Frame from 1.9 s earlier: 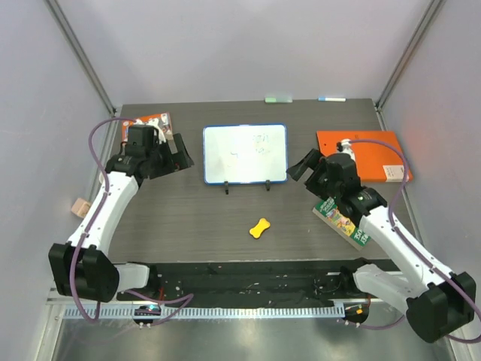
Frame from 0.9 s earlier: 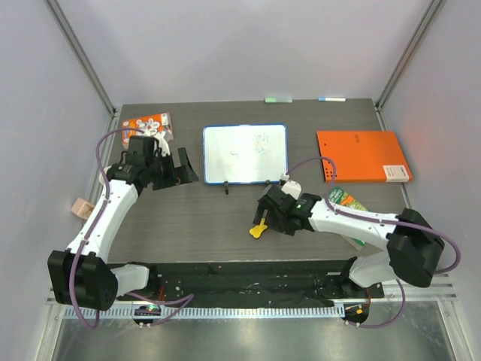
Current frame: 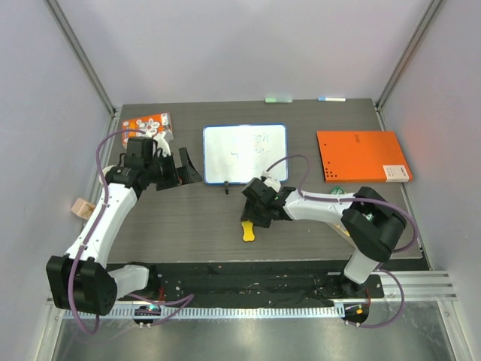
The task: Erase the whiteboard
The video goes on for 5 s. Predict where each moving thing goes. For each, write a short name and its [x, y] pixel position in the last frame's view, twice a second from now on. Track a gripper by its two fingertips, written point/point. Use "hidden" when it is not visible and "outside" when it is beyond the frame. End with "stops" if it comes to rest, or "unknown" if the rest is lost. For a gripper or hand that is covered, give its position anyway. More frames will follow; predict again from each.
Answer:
yellow bone-shaped eraser: [248, 230] [248, 230] [250, 230] [250, 230] hidden [261, 177] [252, 150] [257, 147] hidden hidden hidden
robot's left gripper: [180, 184]/[201, 178] [180, 184]/[202, 178] [180, 184]/[202, 178] [181, 183]/[203, 178] [197, 162]/[213, 154] [206, 152]/[219, 146] [214, 148]/[217, 146] [216, 146]/[216, 146] [215, 148]/[215, 148] stops
robot's right gripper: [242, 219]/[254, 223] [238, 226]/[254, 226] [245, 232]/[254, 231] [247, 230]/[254, 230] [262, 196]/[269, 197] [261, 182]/[268, 182] [249, 149]/[256, 149] [254, 146]/[261, 146] [239, 146]/[246, 145] [236, 148]/[243, 149] [255, 146]/[262, 146]

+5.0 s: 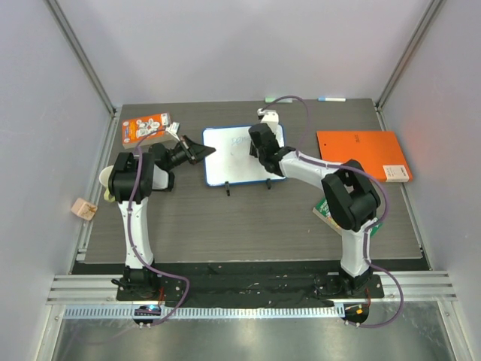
robot's right gripper: [254, 146]/[260, 146] [219, 165]/[225, 165] [265, 145]/[272, 147] [239, 174]/[245, 175] [265, 158]/[272, 160] [263, 138]/[269, 139] [256, 133]/[263, 133] [225, 146]/[231, 145] [246, 134]/[253, 134] [259, 129]/[265, 129] [230, 137]/[236, 137]

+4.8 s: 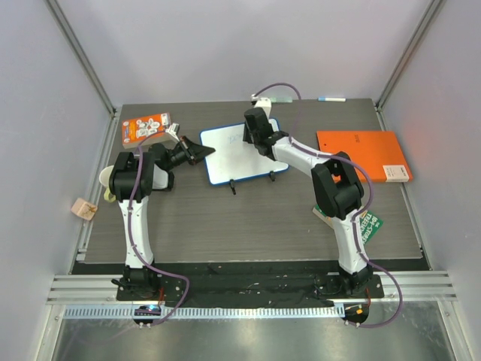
yellow bone-shaped eraser: hidden [225, 136] hidden hidden hidden hidden hidden hidden hidden [240, 189] hidden
robot's right gripper: [246, 134]/[252, 134] [217, 140]/[223, 139] [250, 126]/[256, 127] [233, 133]/[239, 132] [219, 137]/[226, 137] [247, 126]/[253, 127] [241, 141]/[247, 142] [232, 162]/[239, 162] [226, 170]/[232, 170] [229, 184]/[236, 183] [248, 195]/[254, 195]

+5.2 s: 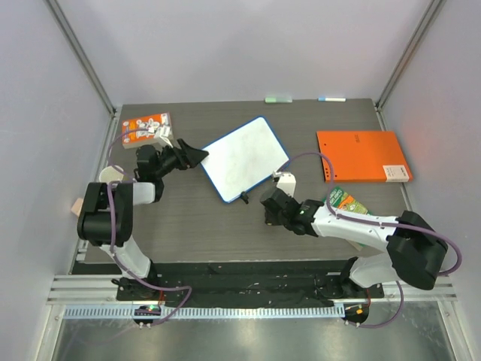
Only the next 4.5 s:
robot's left gripper: [197, 153]/[207, 152] [183, 162]/[196, 158] [191, 171]/[192, 171] [191, 178]/[191, 178] [188, 176]/[188, 176] [187, 179]/[188, 178] [182, 182]/[192, 179] [178, 179]/[198, 173] [179, 180]/[199, 173] [175, 179]/[196, 170]
robot's right gripper: [267, 214]/[274, 214] [267, 220]/[289, 220] [257, 205]/[280, 204] [271, 199]/[271, 199] [262, 200]/[262, 200] [232, 193]/[232, 193] [232, 196]/[232, 196] [247, 194]/[271, 192] [299, 166]/[325, 172] [332, 177]/[358, 184]

